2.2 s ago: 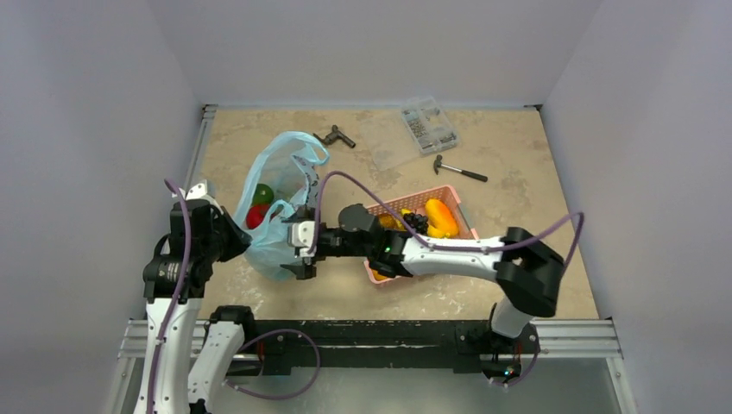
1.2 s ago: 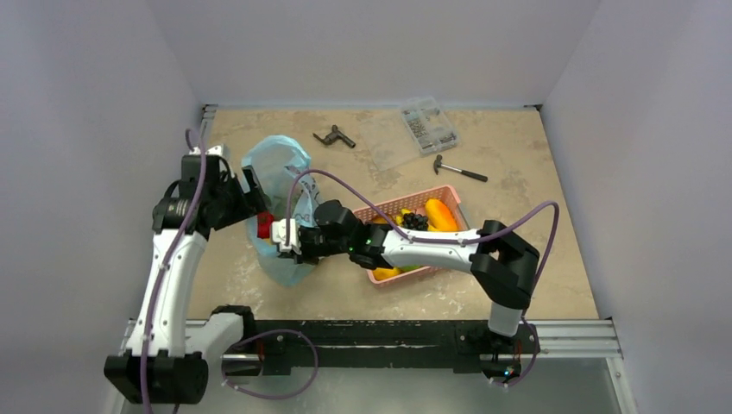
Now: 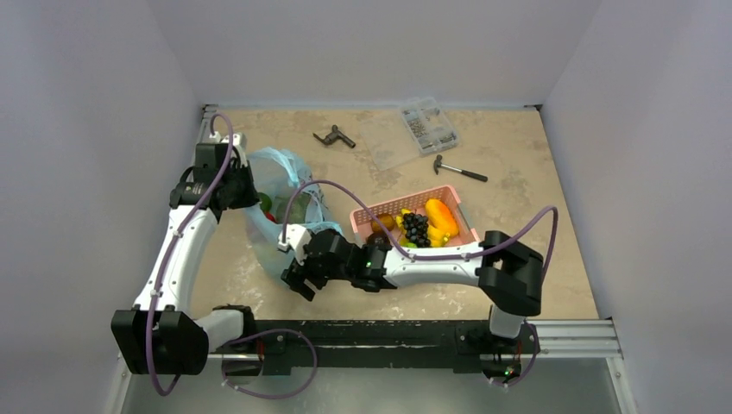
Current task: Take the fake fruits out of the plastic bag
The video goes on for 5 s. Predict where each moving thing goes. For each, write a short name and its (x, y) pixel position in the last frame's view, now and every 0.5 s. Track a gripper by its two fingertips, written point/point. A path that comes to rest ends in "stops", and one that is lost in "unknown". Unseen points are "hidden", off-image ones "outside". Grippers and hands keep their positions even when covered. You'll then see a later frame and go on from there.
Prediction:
red fake fruit: (268, 217) (270, 219) (272, 220) (272, 222) (270, 229) (264, 230) (264, 233) stops
robot's left gripper: (258, 197)/(259, 197) (260, 196)/(261, 195) (265, 201)/(266, 201) (262, 202)/(264, 202) (263, 215)/(264, 215) (257, 214)/(259, 214) (253, 216)/(254, 215) (252, 215)/(253, 215) (250, 221)/(251, 221) stops
robot's right gripper: (291, 286)/(304, 259) (280, 240)/(294, 221) (275, 221)/(282, 214) (276, 215)/(297, 192) (280, 222)/(306, 198) (291, 229)/(315, 201) (271, 241)/(276, 233) (267, 250)/(274, 238) (264, 268)/(277, 242) (262, 257)/(271, 243) (261, 245)/(274, 228)

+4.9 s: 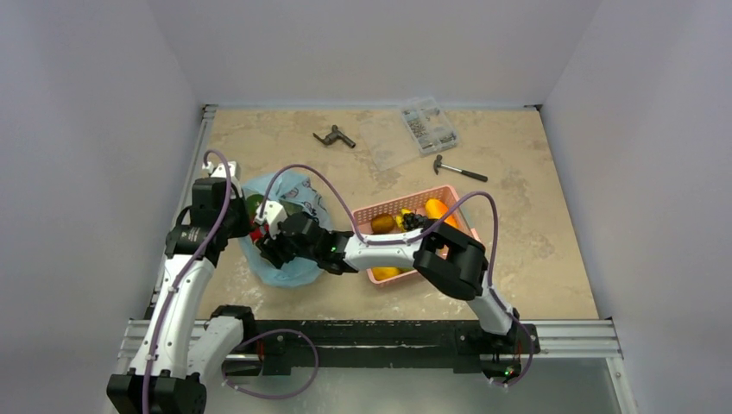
pale yellow fake fruit: hidden (272, 225) (281, 226) (323, 210) hidden hidden (396, 224) stops
red fake fruit: (260, 236) (259, 232) (260, 230) (261, 230) (261, 230) (261, 230) (261, 231) (260, 232) (259, 235) (267, 225) (262, 221)
robot's left gripper: (248, 221)/(249, 221) (241, 219)/(242, 219) (243, 220)/(244, 219) (246, 220)/(247, 220) (248, 220)/(249, 220) (249, 221)/(250, 221) (250, 226)/(251, 226) (245, 228)/(246, 227) (239, 228)/(240, 228) (236, 232)/(237, 231) (228, 229)/(229, 228)
robot's right gripper: (263, 252)/(275, 236) (268, 233)/(282, 217) (279, 232)/(294, 217) (315, 212)/(331, 200) (390, 215)/(410, 211) (382, 225)/(414, 217) (305, 251)/(318, 238) (261, 244)/(264, 240) (259, 245)/(270, 220) (256, 247)/(260, 213) (245, 237)/(248, 213)

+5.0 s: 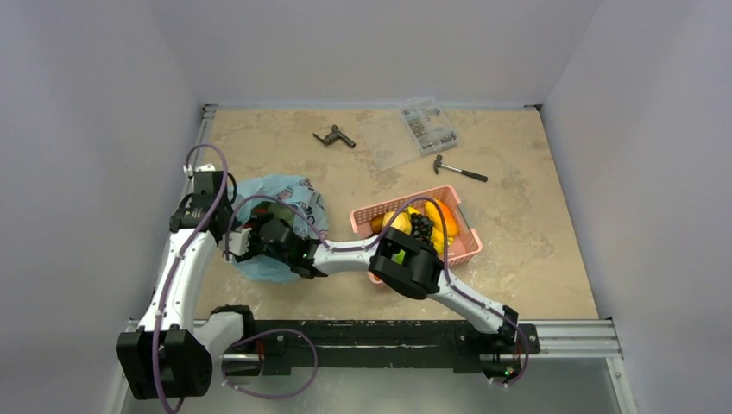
light blue plastic bag: (279, 228) (280, 229) (280, 230) (281, 230) (285, 231) (290, 234) stops
robot's left gripper: (226, 227)/(227, 227) (230, 225)/(231, 224) (236, 225)/(237, 224) (241, 224)/(242, 224) (250, 225)/(251, 224) (259, 240)/(260, 239) stops
robot's right gripper: (245, 234)/(248, 214) (262, 231)/(263, 230) (264, 226)/(265, 224) (267, 254)/(279, 236) (303, 263)/(317, 250) (316, 268)/(322, 264) (301, 253)/(315, 241) (285, 257)/(296, 246) (294, 250)/(310, 235) (297, 255)/(317, 233) (290, 252)/(308, 233)

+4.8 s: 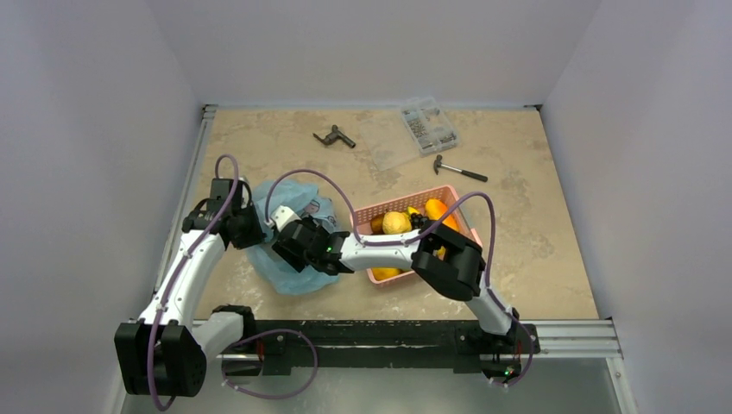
bright yellow fake lemon: hidden hidden (368, 212) (442, 217) (445, 221) (448, 224) (451, 228) stops
red fake fruit: hidden hidden hidden hidden hidden hidden (269, 232) (270, 233) (275, 230) (282, 234) (282, 242)
dull green fake melon: hidden hidden (299, 224) (299, 224) (300, 224) (301, 224) (303, 224) hidden hidden hidden (307, 210)
robot's left gripper: (263, 240)/(264, 240) (265, 240)/(266, 240) (265, 239)/(266, 238) (266, 238)/(267, 238) (268, 238)/(269, 238) (268, 239)/(269, 238) (268, 237)/(269, 237) (268, 236)/(268, 235) (273, 225)/(274, 224) (278, 230)/(279, 230) (268, 241)/(270, 241)
robot's right gripper: (296, 253)/(313, 235) (275, 236)/(296, 217) (353, 213)/(378, 203) (430, 205)/(456, 210) (420, 213)/(455, 216) (386, 209)/(420, 200) (301, 259)/(324, 238) (268, 244)/(277, 236) (266, 224)/(279, 213) (265, 232)/(283, 212) (264, 251)/(282, 229)

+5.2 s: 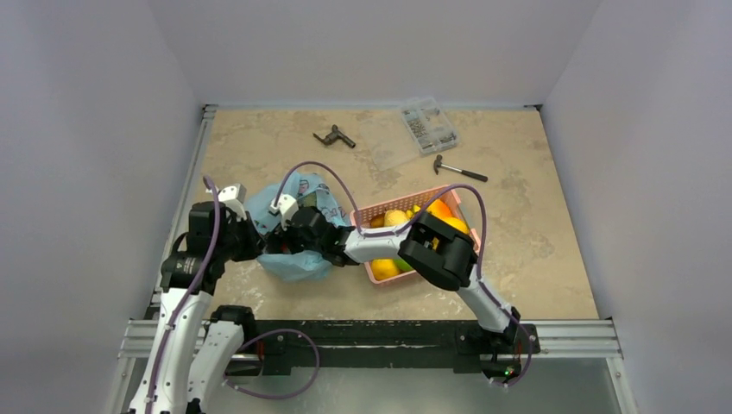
red fake fruit: (281, 244) hidden hidden (292, 226) (296, 224) (339, 206) (375, 212) hidden hidden (375, 217) (375, 217)
dull green fake melon: (307, 210) (303, 216) hidden hidden hidden (301, 226) stops
robot's right gripper: (268, 253)/(288, 230) (265, 258)/(281, 240) (271, 248)/(288, 231) (282, 243)/(300, 226) (290, 242)/(307, 223) (327, 218)/(350, 202) (368, 227)/(391, 216) (367, 234)/(389, 222) (364, 236)/(394, 220) (322, 244)/(349, 219) (294, 277)/(301, 269)

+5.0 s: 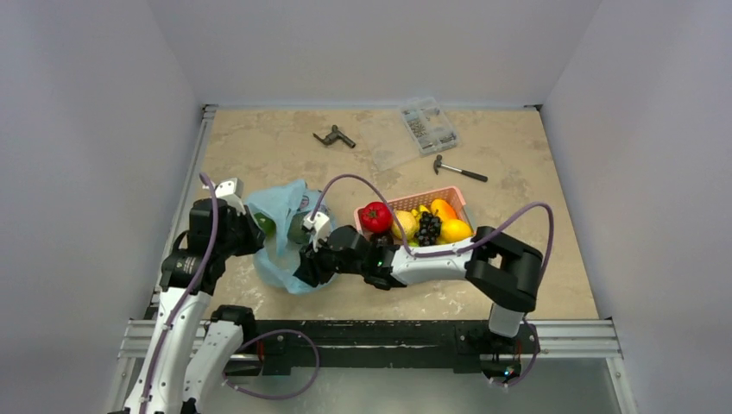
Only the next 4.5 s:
robot's left gripper: (265, 234)/(266, 234) (266, 242)/(267, 242) (262, 237)/(263, 237) (289, 208)/(290, 207) (274, 242)/(275, 242) (248, 258)/(279, 249) (246, 230)/(266, 227) (254, 230)/(255, 230) stops
robot's right gripper: (294, 276)/(301, 268) (299, 290)/(307, 280) (261, 259)/(281, 240) (276, 249)/(304, 232) (283, 246)/(309, 227) (278, 249)/(299, 230) (290, 249)/(316, 229) (284, 269)/(291, 263) (272, 265)/(280, 258) (267, 225)/(280, 219)

